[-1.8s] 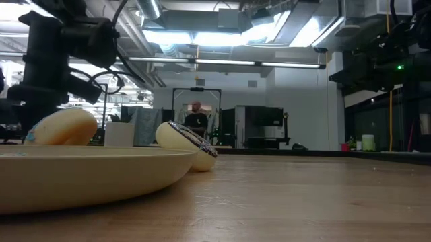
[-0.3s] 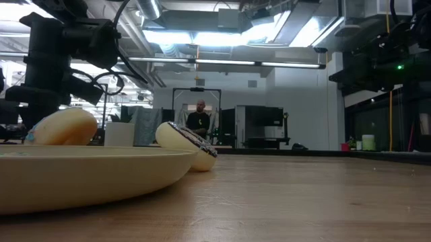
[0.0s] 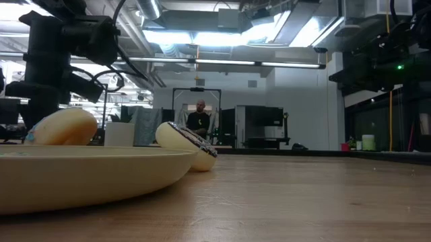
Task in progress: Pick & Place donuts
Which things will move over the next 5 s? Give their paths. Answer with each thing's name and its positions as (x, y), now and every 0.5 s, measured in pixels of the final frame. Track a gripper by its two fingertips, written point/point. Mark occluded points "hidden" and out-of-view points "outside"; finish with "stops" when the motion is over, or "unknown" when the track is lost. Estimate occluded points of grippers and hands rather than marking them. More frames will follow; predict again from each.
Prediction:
blue-purple sprinkled donut: hidden (42, 129) (50, 91) (50, 45) (51, 9) hidden hidden hidden hidden hidden hidden
left gripper: (38, 146)/(43, 145) (44, 126)/(48, 126) (51, 88)/(57, 88) (53, 41)/(58, 42) (55, 3)/(61, 5) outside outside outside outside outside outside

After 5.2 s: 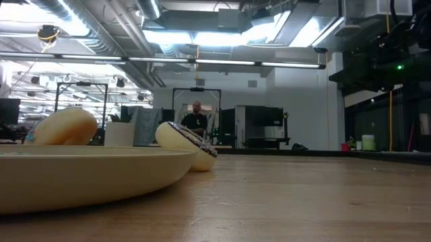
blue-purple sprinkled donut: hidden hidden (122, 25) (111, 97) (111, 146) (109, 159) (107, 166) stops
left gripper: outside outside outside (128, 90)/(139, 91) (127, 138)/(140, 139) (116, 150)/(134, 150) (117, 129)/(135, 130) (132, 72)/(145, 72) (143, 16)/(151, 17) (121, 9)/(125, 10) (120, 17)/(125, 18)

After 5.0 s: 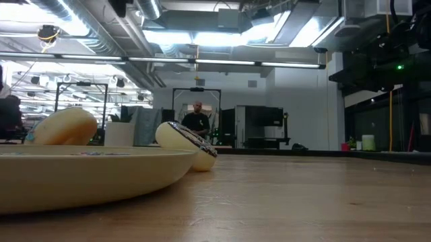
left gripper: (119, 16)/(123, 17) (129, 35)/(143, 29) (131, 37)/(145, 31) (133, 43)/(144, 38) (139, 58)/(147, 56) (154, 85)/(162, 86) (152, 108)/(162, 108) (153, 126)/(164, 127) (152, 140)/(164, 141) (151, 147)/(162, 147) (147, 149)/(157, 149)

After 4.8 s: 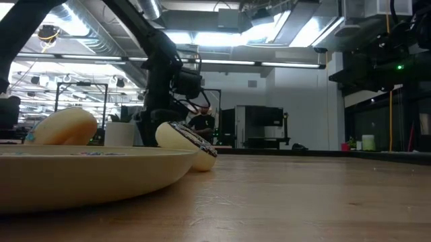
purple frosted donut: hidden hidden hidden (137, 134) (138, 118) (140, 91) (145, 56) (136, 24) hidden hidden hidden
left gripper: (146, 149)/(158, 149) (148, 149)/(156, 149) (149, 149)/(154, 149) (142, 137)/(146, 137) (140, 116)/(144, 116) (142, 88)/(146, 88) (146, 53)/(151, 53) (137, 20)/(143, 21) outside outside outside

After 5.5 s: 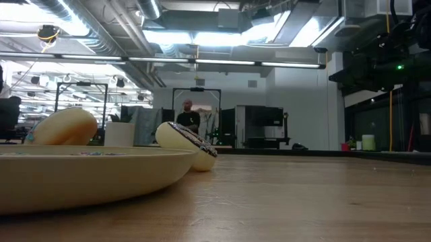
purple frosted donut: hidden hidden hidden hidden hidden hidden hidden hidden (201, 10) (204, 18) (202, 21)

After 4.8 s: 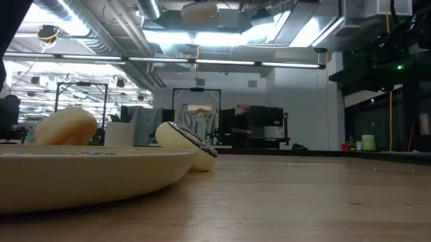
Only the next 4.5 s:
purple frosted donut: (200, 11) (205, 35) (205, 50) (192, 60) (165, 77) (148, 96) (131, 123) (127, 141) (123, 155) (120, 161)
left gripper: (201, 5)/(207, 5) (205, 30)/(212, 30) (204, 45)/(211, 45) (192, 54)/(199, 55) (168, 70)/(176, 71) (150, 88)/(158, 89) (134, 115)/(143, 116) (132, 133)/(140, 133) (129, 146)/(139, 146) (128, 140)/(140, 137)

